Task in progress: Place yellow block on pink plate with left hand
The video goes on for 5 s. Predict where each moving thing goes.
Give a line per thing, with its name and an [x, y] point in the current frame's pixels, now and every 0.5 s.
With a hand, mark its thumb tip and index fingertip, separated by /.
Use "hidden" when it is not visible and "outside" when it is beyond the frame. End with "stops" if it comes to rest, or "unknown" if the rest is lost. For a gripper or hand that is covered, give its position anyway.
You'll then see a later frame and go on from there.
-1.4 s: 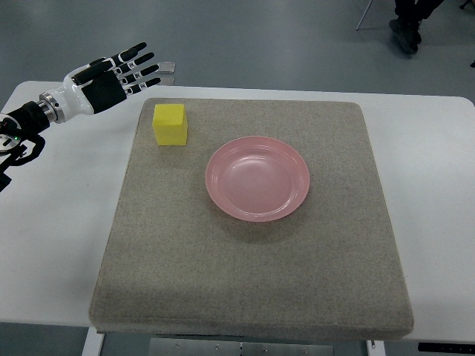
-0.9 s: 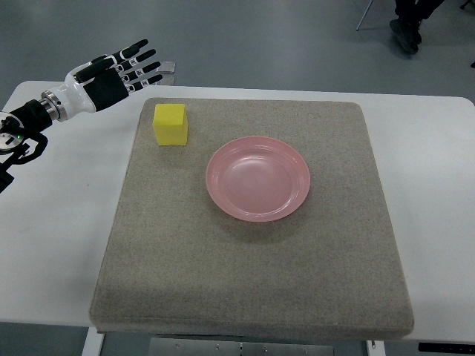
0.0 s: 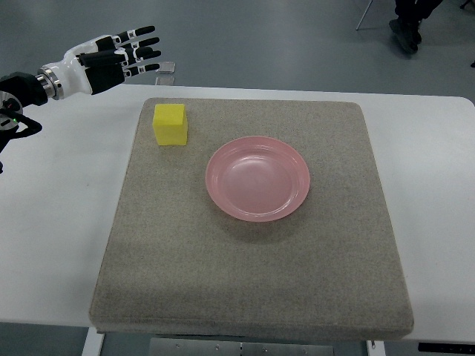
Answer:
yellow block: [170, 125] [170, 125] [170, 125] [170, 125] [170, 124] [169, 121] [196, 133] [240, 154] [260, 170] [262, 174] [262, 174]
white and black robot hand: [151, 50]/[154, 28] [162, 104]/[171, 63] [171, 131]/[189, 85] [174, 141]/[195, 97] [172, 143]/[192, 104] [173, 138]/[189, 110] [199, 150]/[215, 128] [240, 172]/[259, 153] [257, 189]/[278, 172] [247, 189]/[293, 147] [254, 140]/[276, 82]

